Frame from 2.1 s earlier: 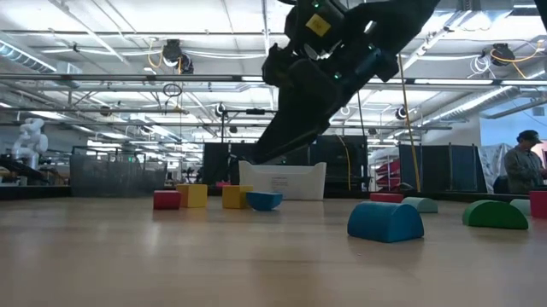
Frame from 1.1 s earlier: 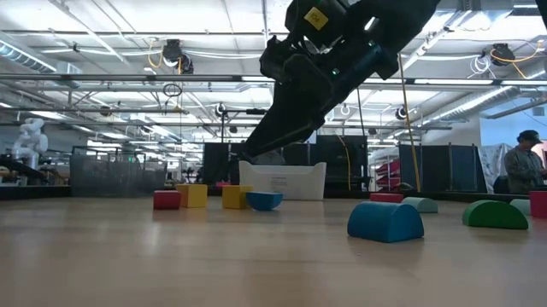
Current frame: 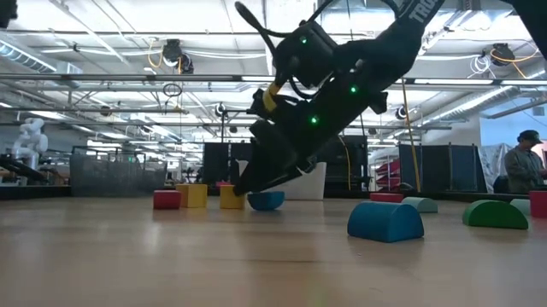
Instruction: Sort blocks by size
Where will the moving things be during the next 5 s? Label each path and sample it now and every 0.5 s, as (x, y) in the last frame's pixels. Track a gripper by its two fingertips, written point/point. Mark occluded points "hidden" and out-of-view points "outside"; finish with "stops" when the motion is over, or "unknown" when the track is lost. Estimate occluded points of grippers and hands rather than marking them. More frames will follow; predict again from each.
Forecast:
yellow cube: (232, 197) (232, 197) (232, 197) (229, 197) (226, 194) (217, 179) (206, 157) (192, 137) (189, 133) (187, 135) (164, 135)
robot's left gripper: outside (40, 73)/(13, 57) (120, 50)/(116, 44) (151, 58)/(151, 59) (164, 123)/(162, 131) (178, 139)/(178, 145) (192, 136)/(186, 140) (194, 135)/(184, 140) (200, 126)/(193, 129) (199, 127)/(194, 129) (180, 134)/(177, 136)
robot's right gripper: (236, 192)/(252, 191) (226, 204)/(239, 202) (227, 204)/(238, 203) (228, 204)/(236, 203) (227, 201)/(233, 200) (223, 196)/(229, 195) (208, 167)/(213, 163) (192, 143)/(198, 138) (191, 142)/(198, 138) (189, 140)/(197, 137) (199, 157)/(213, 152)

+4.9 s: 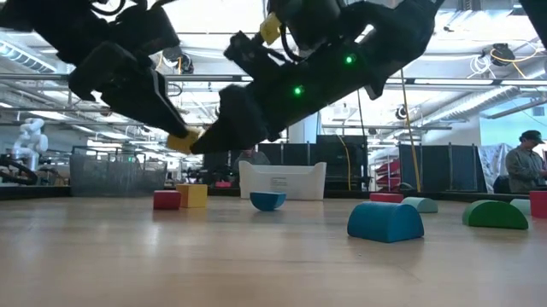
yellow cube: (183, 140) (88, 114) hidden hidden hidden hidden hidden hidden hidden hidden hidden
yellow cube: (191, 195) (191, 195) (191, 195) (191, 195) (191, 195) (191, 195) (190, 195) (188, 195) (180, 166) (171, 129) (162, 93)
robot's left gripper: (189, 133)/(186, 135) (122, 116)/(114, 112) outside outside outside outside outside outside (89, 32)/(68, 25) (131, 41)/(118, 42) (148, 67)/(125, 82)
robot's right gripper: (195, 150)/(209, 146) (207, 173)/(219, 169) (211, 177)/(216, 175) (205, 163)/(205, 159) (201, 166)/(202, 161) (194, 206)/(194, 199) (193, 205)/(192, 202) (193, 203)/(193, 202) (182, 130)/(181, 134) (169, 98)/(168, 105) (168, 93)/(167, 101)

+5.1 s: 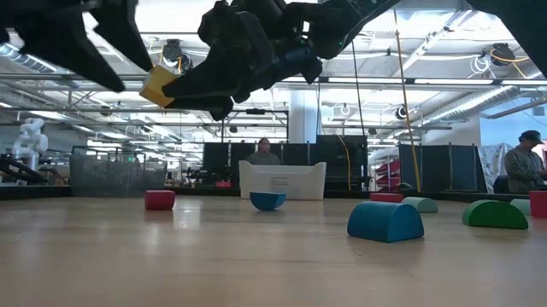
yellow cube: (160, 86) (161, 83) (161, 80) (157, 73) (141, 69) hidden hidden hidden hidden hidden hidden
blue half-cylinder block: (268, 201) (268, 201) (268, 201) (268, 201) (268, 201) (268, 201) (268, 201) (268, 201) (281, 201) (290, 201) (289, 201)
robot's left gripper: (152, 72)/(125, 92) (172, 81)/(142, 111) (179, 76)/(159, 98) (177, 79)/(164, 93) (140, 76)/(127, 84) outside outside outside outside outside (91, 59)/(78, 63)
robot's right gripper: (168, 92)/(166, 100) (166, 86)/(165, 96) (165, 83)/(163, 93) (164, 80)/(162, 91) (172, 117)/(179, 126) (180, 130)/(187, 139) (181, 131)/(187, 139) (207, 163)/(212, 168) (248, 191)/(249, 190) (310, 131)/(308, 132) (400, 120)/(395, 120)

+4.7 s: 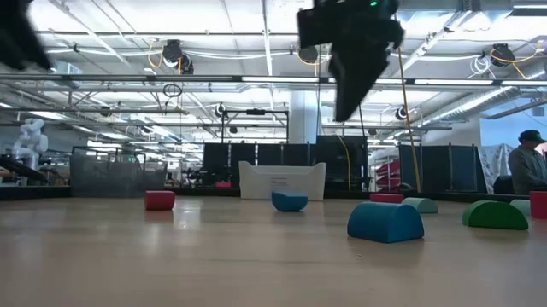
red cube: (542, 205) (542, 205) (542, 205) (542, 205) (542, 205) (542, 205) (542, 205) (541, 205) (540, 205) (477, 184) (398, 158)
robot's left gripper: (50, 70)/(24, 71) (110, 63)/(104, 69) (157, 135)/(149, 148) (226, 128)/(219, 128) (252, 98)/(245, 95) (252, 98)/(242, 94) (254, 102)/(246, 99) (248, 111)/(240, 109) (249, 137)/(240, 139) (250, 137)/(243, 140) (264, 118)/(262, 127)
robot's right gripper: (343, 120)/(339, 121) (450, 131)/(446, 131) outside outside outside outside outside outside/(521, 191) outside/(532, 195) outside/(534, 209) (466, 202)/(457, 198)

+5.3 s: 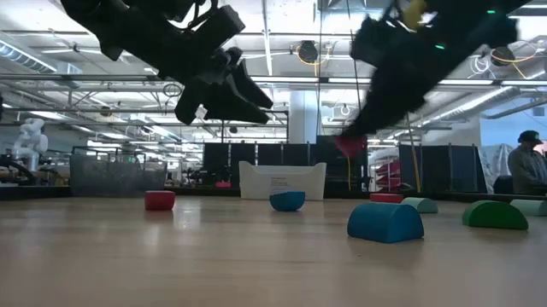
red cube: (350, 142) (295, 100) (283, 82) (279, 71) (278, 67) (277, 66) (259, 60) (236, 52) hidden hidden hidden
robot's left gripper: (272, 105)/(268, 120) (275, 94)/(274, 109) (282, 72)/(282, 90) (283, 67)/(285, 81) (285, 62)/(286, 74) (283, 61)/(285, 72) (280, 57)/(283, 66) (251, 46)/(255, 55) (198, 75)/(198, 76) (88, 109)/(81, 102) outside
robot's right gripper: (343, 140)/(343, 143) (287, 97)/(289, 103) (274, 75)/(275, 85) (271, 63)/(272, 75) (271, 64)/(272, 76) (271, 63)/(272, 76) (270, 61)/(272, 76) (283, 111)/(287, 120) (289, 125)/(293, 132) (290, 120)/(292, 128) (293, 115)/(294, 124)

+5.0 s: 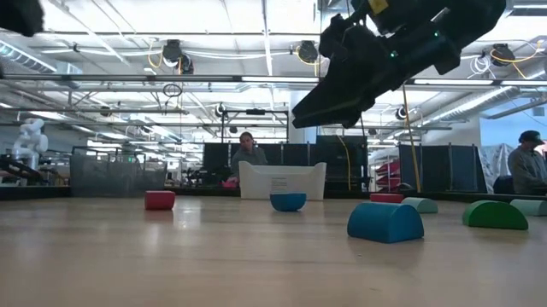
robot's left gripper: outside outside outside outside outside (72, 116)/(55, 111) (124, 97)/(117, 98) (136, 98)/(131, 100) (140, 93)/(138, 97) (146, 96)/(145, 98) (140, 112)/(136, 115)
robot's right gripper: (293, 115)/(294, 124) (293, 142)/(294, 150) (266, 117)/(267, 126) (265, 115)/(266, 126) (246, 100)/(249, 111) (183, 149)/(190, 153) (169, 180)/(178, 179) (165, 193)/(176, 189) (157, 201)/(166, 196) (154, 205)/(159, 203) (154, 195)/(159, 197)

